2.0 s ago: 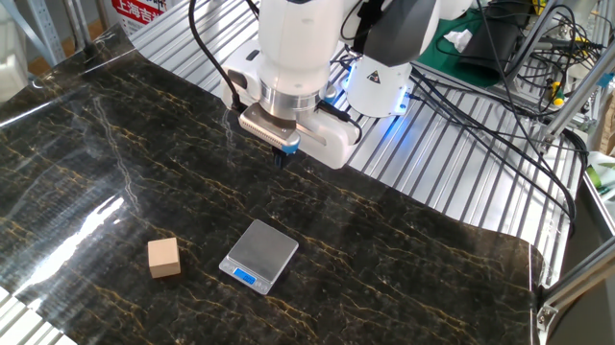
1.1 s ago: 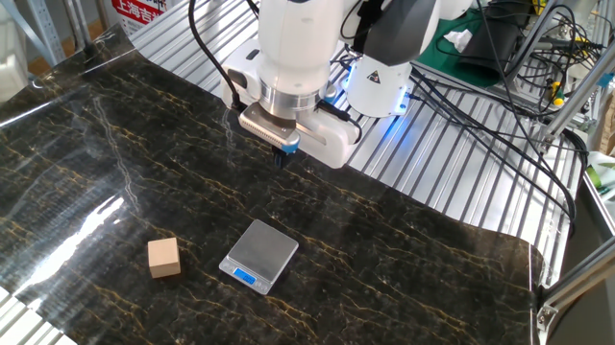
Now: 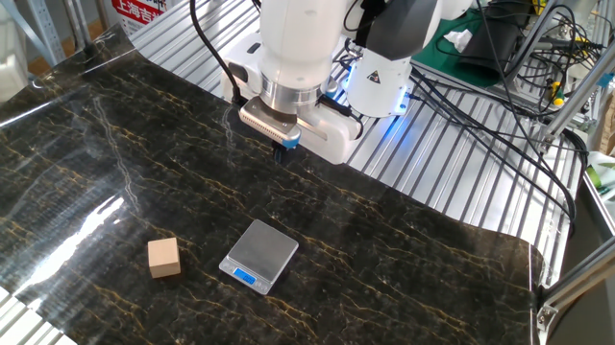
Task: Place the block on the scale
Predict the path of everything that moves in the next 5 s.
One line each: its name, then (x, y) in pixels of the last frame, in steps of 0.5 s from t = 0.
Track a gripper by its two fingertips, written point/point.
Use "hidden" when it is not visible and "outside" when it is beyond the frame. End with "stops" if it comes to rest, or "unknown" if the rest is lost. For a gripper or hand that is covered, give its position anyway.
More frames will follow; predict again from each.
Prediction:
gripper: (280, 158)/(280, 158) (280, 158)/(280, 158) (280, 158)/(280, 158) (281, 158)/(281, 158) (281, 159)/(281, 159) (281, 159)/(281, 159) (279, 161)/(279, 161) (275, 169)/(275, 169) (259, 188)/(259, 188) (252, 202)/(252, 202) (238, 211)/(238, 211)

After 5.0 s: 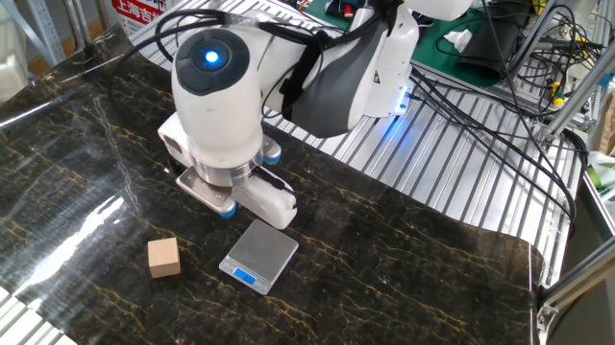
gripper: (238, 211)/(238, 211) (248, 208)/(248, 208) (250, 207)/(250, 207) (250, 207)/(250, 207) (246, 206)/(246, 206) (229, 226)/(229, 226) (199, 243)/(199, 243) (170, 257)/(170, 257) (171, 260)/(171, 260) (165, 260)/(165, 260) (156, 261)/(156, 261)

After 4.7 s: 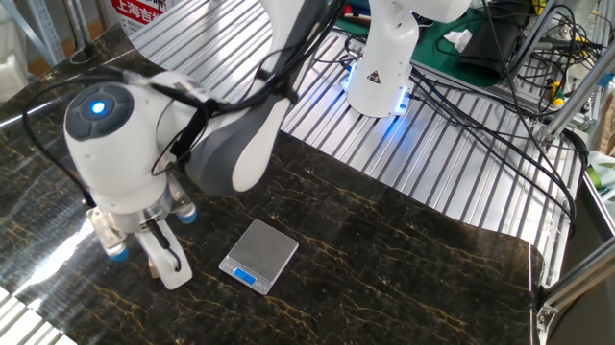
gripper: (161, 260)/(161, 260) (157, 260)/(157, 260) (160, 262)/(160, 262) (160, 260)/(160, 260) (162, 257)/(162, 257) (162, 257)/(162, 257) (162, 257)/(162, 257) (153, 237)/(168, 277) (152, 235)/(162, 275) (158, 234)/(168, 273) (159, 234)/(169, 273)

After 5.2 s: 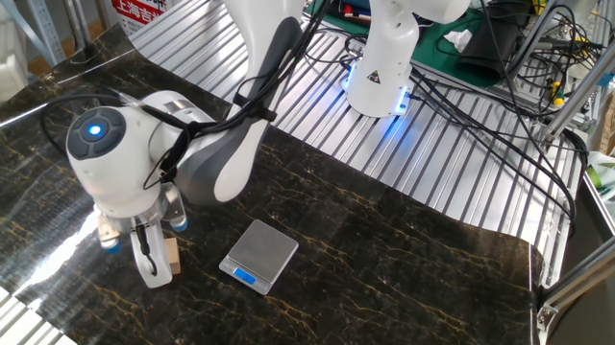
wooden block: (164, 258) (164, 258) (164, 258) (164, 258) (164, 258) (164, 258) (164, 257) (165, 254) (166, 252) (172, 253) (188, 254)
gripper: (159, 234)/(169, 273) (160, 235)/(169, 275) (159, 235)/(168, 275) (161, 236)/(169, 275) (161, 236)/(170, 276) (161, 236)/(170, 276) (161, 236)/(170, 276) (163, 244)/(168, 266) (162, 241)/(168, 262) (165, 238)/(176, 258) (186, 239)/(202, 257)

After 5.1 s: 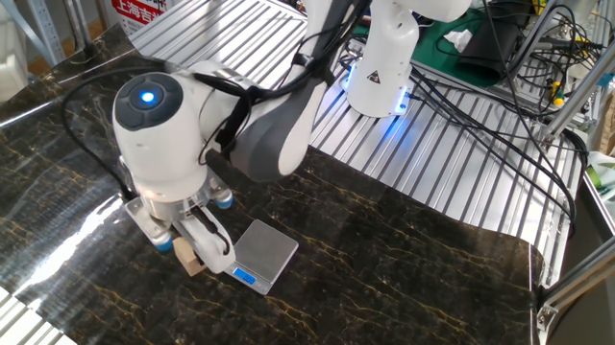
wooden block: (192, 254) (200, 253) (208, 252) (218, 250) (242, 246) (254, 245) (256, 247) (257, 248) (257, 247) (261, 246) (261, 245)
gripper: (188, 239)/(203, 258) (201, 237)/(220, 253) (201, 237)/(223, 251) (213, 236)/(234, 250) (237, 232)/(259, 245) (247, 231)/(269, 244) (248, 235)/(270, 247) (248, 236)/(269, 248) (248, 235)/(270, 246) stops

